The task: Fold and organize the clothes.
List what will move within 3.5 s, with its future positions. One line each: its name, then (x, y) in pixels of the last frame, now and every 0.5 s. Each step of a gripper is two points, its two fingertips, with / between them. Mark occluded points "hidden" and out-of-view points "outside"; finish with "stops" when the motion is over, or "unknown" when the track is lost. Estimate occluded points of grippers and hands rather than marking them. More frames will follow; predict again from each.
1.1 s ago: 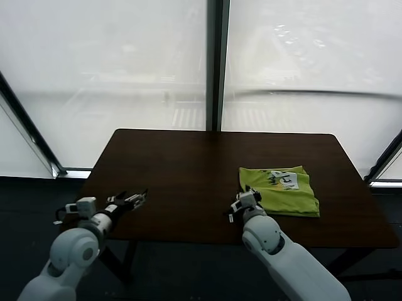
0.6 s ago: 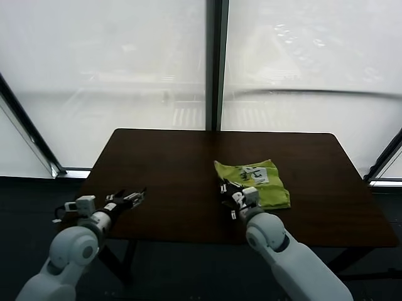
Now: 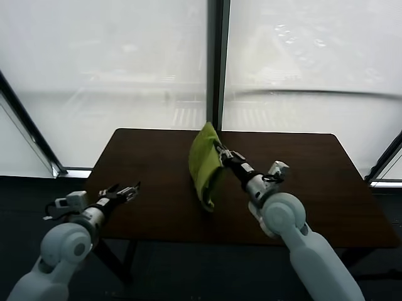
green folded T-shirt: (205, 164) (259, 185) (261, 186) stops
robot's left gripper: (119, 183)/(141, 180) (125, 185)/(147, 182) (128, 187)/(150, 184) (121, 179)/(147, 184) (116, 203)/(144, 210) (114, 224)/(141, 230) (112, 226)/(140, 232) (109, 227)/(137, 232)
robot's right gripper: (209, 141)/(206, 140) (283, 167)/(281, 167) (329, 176)/(304, 178) (335, 179)/(305, 182) (340, 211)/(308, 212) (328, 228)/(298, 229) (323, 234)/(293, 234) (317, 241)/(288, 241)

